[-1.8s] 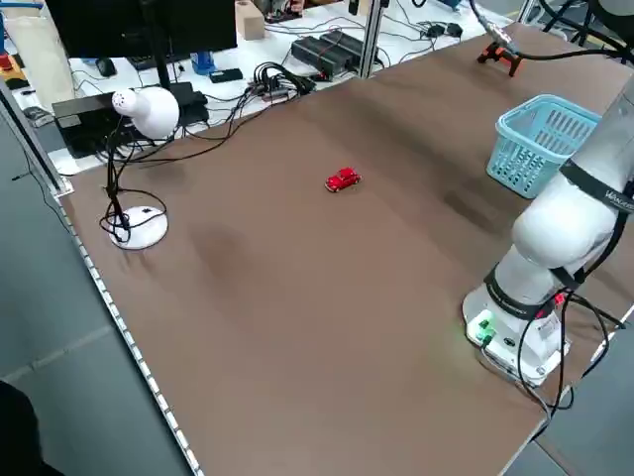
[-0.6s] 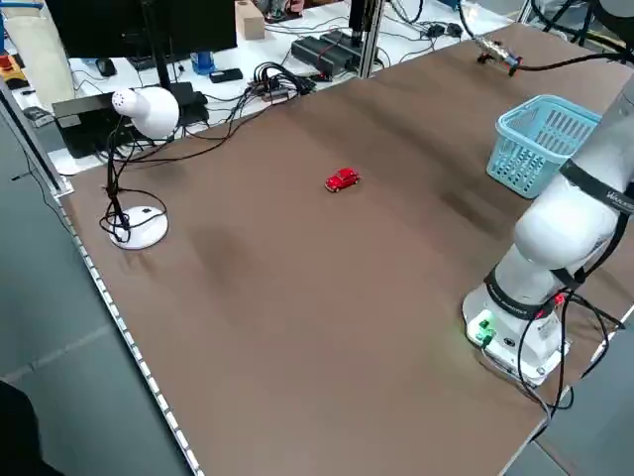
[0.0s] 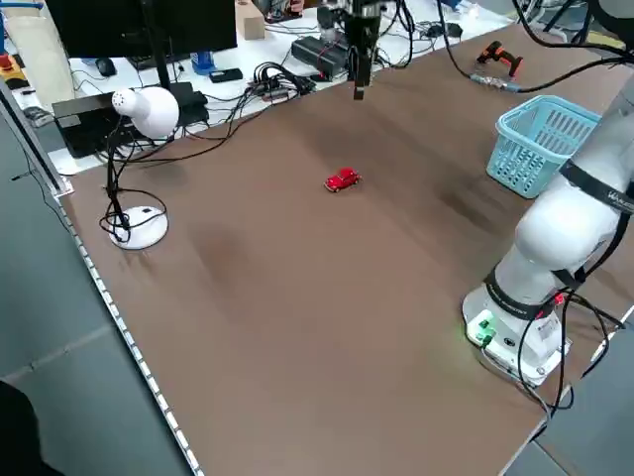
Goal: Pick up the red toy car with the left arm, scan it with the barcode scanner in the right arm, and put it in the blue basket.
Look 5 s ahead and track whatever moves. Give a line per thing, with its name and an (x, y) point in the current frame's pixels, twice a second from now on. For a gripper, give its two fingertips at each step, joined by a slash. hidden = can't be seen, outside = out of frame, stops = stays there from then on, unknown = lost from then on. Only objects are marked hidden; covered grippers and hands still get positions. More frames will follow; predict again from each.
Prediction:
red toy car: (343, 179) (343, 179) (343, 179) (343, 179) (343, 179) (343, 179) (344, 176) (355, 153) (371, 115) (397, 95) (424, 80)
black robot gripper: (359, 98)/(353, 79) (357, 125)/(348, 107) (355, 151)/(344, 134) (353, 174)/(340, 157) (351, 182)/(338, 166) (350, 185)/(338, 171) (350, 182)/(340, 171) (360, 157)/(351, 147) (376, 119)/(367, 109) (402, 99)/(393, 89) (430, 83)/(421, 74)

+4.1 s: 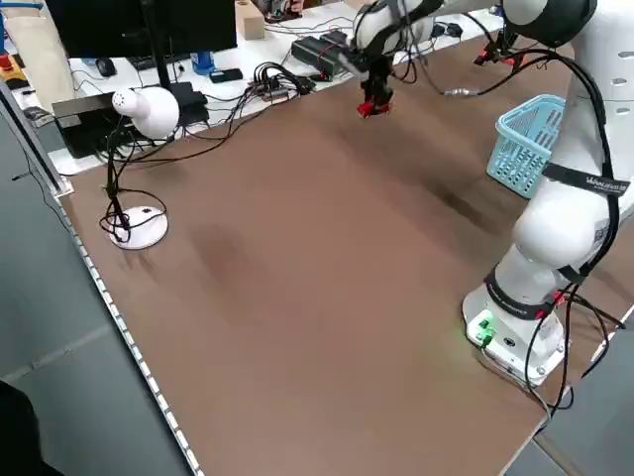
red toy car: (374, 107) (402, 92) (430, 77) (458, 61) (463, 60) (468, 59) (470, 58) (470, 56) (470, 55) (491, 68) (518, 84)
red and black clamp: (498, 58) (498, 56) (498, 54) (498, 52) (498, 50) (498, 49) (498, 49) (498, 49) (498, 49) (506, 39) (516, 28)
black robot gripper: (379, 111)/(371, 101) (407, 96)/(399, 86) (436, 80)/(427, 71) (464, 64)/(455, 57) (468, 63)/(459, 55) (473, 62)/(464, 54) (475, 61)/(466, 53) (475, 59)/(466, 51) (475, 58)/(466, 50) (497, 70)/(487, 63) (525, 86)/(513, 79)

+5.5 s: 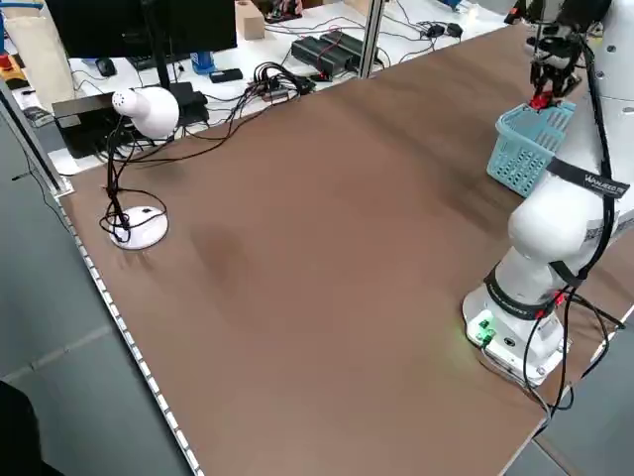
red toy car: (544, 100) (545, 111) (545, 122) (544, 131) (542, 140) (537, 145) (532, 150) hidden hidden hidden hidden
red and black clamp: (526, 16) (518, 36) (511, 54) (513, 60) (514, 66) stops
black robot gripper: (552, 102)/(539, 95) (553, 113)/(540, 106) (553, 124)/(540, 116) (550, 133)/(538, 125) (547, 143)/(536, 135) (543, 148)/(532, 140) (539, 153)/(528, 145) (543, 154)/(524, 143) (541, 139)/(520, 126) (537, 120)/(517, 106) (534, 102)/(514, 86)

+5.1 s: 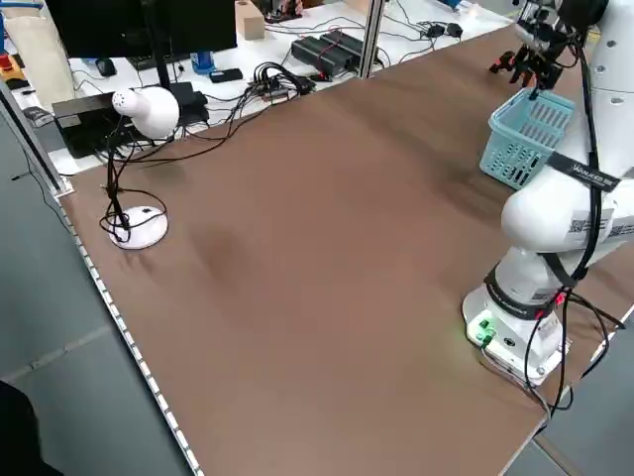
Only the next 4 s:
black robot gripper: (533, 98)/(513, 82) (488, 72)/(474, 56) (444, 46)/(434, 29) (405, 23)/(400, 7) (392, 14)/(386, 3) (381, 8)/(376, 0) (376, 7)/(371, 0) (371, 6)/(367, 0) (369, 6)/(365, 0)

